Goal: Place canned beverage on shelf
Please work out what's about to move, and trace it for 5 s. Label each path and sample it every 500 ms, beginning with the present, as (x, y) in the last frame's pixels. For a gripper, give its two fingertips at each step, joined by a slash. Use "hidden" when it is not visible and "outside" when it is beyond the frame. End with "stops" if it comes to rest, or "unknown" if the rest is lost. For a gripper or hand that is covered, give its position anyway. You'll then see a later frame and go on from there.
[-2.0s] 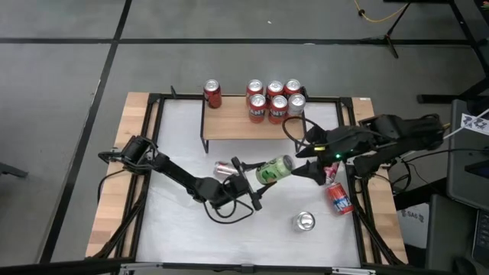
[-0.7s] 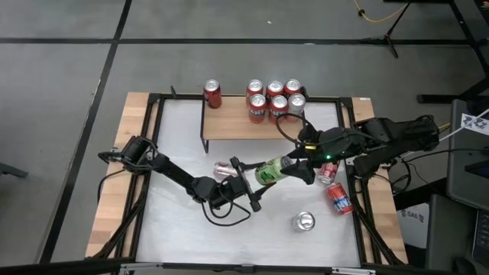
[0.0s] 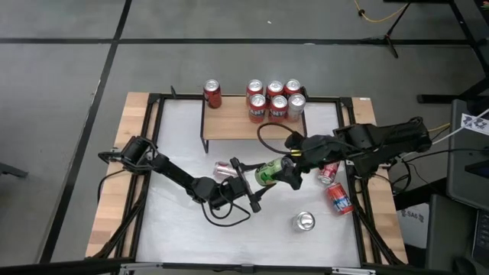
green soda can: (274, 171) (274, 171) (275, 171) (280, 162) (292, 144) (298, 128) (297, 124) stops
robot's left gripper: (265, 163)/(274, 179) (265, 163)/(274, 179) (265, 162)/(275, 181) (267, 165)/(276, 184) (269, 169)/(276, 187) (269, 169)/(276, 188) (269, 169)/(276, 188) (274, 167)/(280, 186) stops
robot's right gripper: (272, 179)/(279, 165) (272, 177)/(278, 166) (273, 177)/(279, 165) (278, 167)/(285, 154) (290, 150)/(295, 136) (299, 134)/(303, 120) (300, 129)/(304, 115) (297, 131)/(300, 117) (296, 132)/(300, 116) (297, 129)/(301, 113) (302, 133)/(306, 117)

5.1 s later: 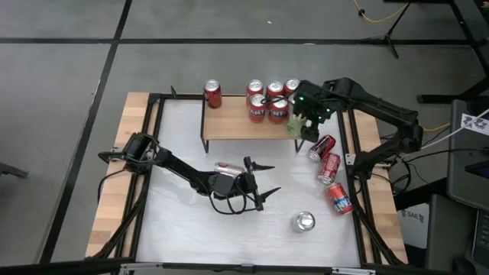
robot's left gripper: (275, 167)/(280, 186) (278, 155)/(283, 169) (288, 133)/(290, 136) (285, 122)/(285, 122) (285, 125)/(285, 125) (285, 123)/(285, 123) (288, 125)/(288, 125) (289, 126)/(289, 126) (289, 126)/(289, 126) (288, 126)/(288, 126) (292, 144)/(292, 144)
robot's right gripper: (303, 133)/(308, 117) (309, 131)/(316, 115) (306, 140)/(314, 124) (301, 136)/(310, 121) (301, 136)/(310, 121) (302, 135)/(311, 119) (302, 131)/(312, 116) (303, 128)/(314, 113) (304, 124)/(316, 110) (306, 120)/(319, 107) (310, 127)/(322, 113)

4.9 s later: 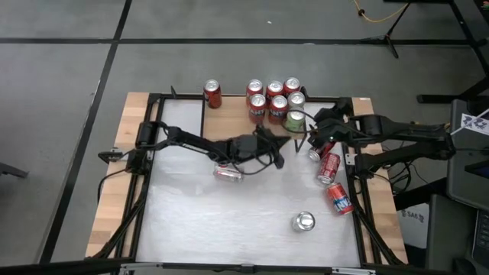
silver can with red logo: (303, 222) (303, 222) (303, 222) (303, 222) (303, 222) (303, 222) (303, 222) (298, 221) (269, 214) (245, 208) (240, 202)
robot's left gripper: (291, 137)/(291, 137) (293, 163)/(293, 163) (289, 182)/(289, 182) (284, 197)/(284, 197) (283, 204)/(283, 204) (283, 203)/(283, 203) (282, 203)/(282, 203) (282, 204)/(282, 204) (260, 207)/(260, 207) (225, 216)/(225, 216) (204, 187)/(204, 187)
robot's right gripper: (310, 124)/(323, 110) (305, 144)/(314, 129) (304, 181)/(305, 163) (307, 221)/(303, 201) (307, 231)/(302, 211) (307, 231)/(302, 211) (306, 232)/(302, 213) (302, 231)/(299, 214) (276, 225)/(275, 208) (247, 216)/(245, 197) (242, 212)/(241, 191)

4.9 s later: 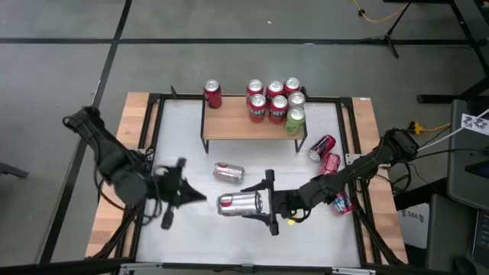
silver can with red logo: (239, 204) (241, 196) (241, 187) (241, 187) (241, 188) (241, 189) (241, 190) (241, 191) stops
robot's left gripper: (207, 198)/(207, 198) (189, 150)/(189, 150) (187, 141)/(187, 141) (187, 136)/(187, 136) (192, 138)/(192, 138) (201, 140)/(204, 152) (215, 157)/(218, 183) (219, 168)/(218, 194) (231, 175)/(229, 202) (237, 175)/(235, 201) (238, 176)/(236, 203)
robot's right gripper: (242, 213)/(241, 192) (243, 203)/(246, 183) (242, 192)/(247, 179) (242, 192)/(247, 180) (242, 192)/(246, 180) (242, 192)/(246, 180) (242, 191)/(246, 181) (241, 197)/(246, 187) stops

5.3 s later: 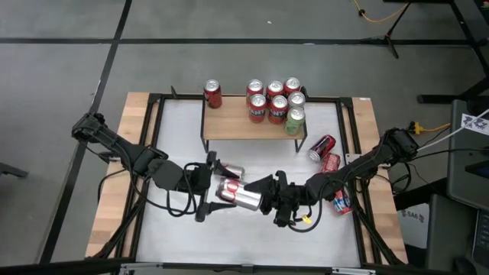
robot's left gripper: (240, 178)/(236, 204) (239, 181)/(236, 202) (240, 179)/(237, 199) (241, 177)/(238, 197) (240, 175)/(238, 195) (226, 176)/(225, 193) (199, 173)/(199, 189) (199, 187)/(192, 201) (199, 190)/(189, 203) (201, 187)/(191, 201) (202, 187)/(193, 202)
robot's right gripper: (240, 198)/(244, 187) (240, 198)/(244, 187) (240, 195)/(244, 184) (241, 187)/(246, 172) (245, 186)/(247, 169) (254, 195)/(254, 173) (253, 199)/(254, 177) stops

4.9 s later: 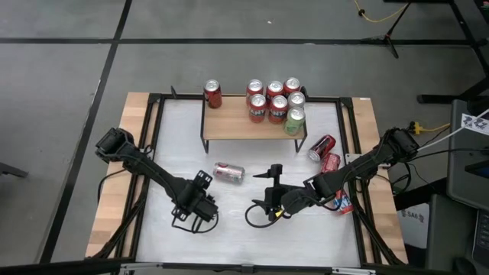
robot's left gripper: (202, 187)/(193, 202) (204, 187)/(195, 203) (207, 182)/(200, 198) (207, 182)/(200, 198) (207, 182)/(200, 198) (207, 182)/(200, 198) (209, 182)/(202, 198) (209, 182)/(202, 198) (209, 182)/(203, 201) (206, 176)/(207, 196) (197, 170)/(208, 186)

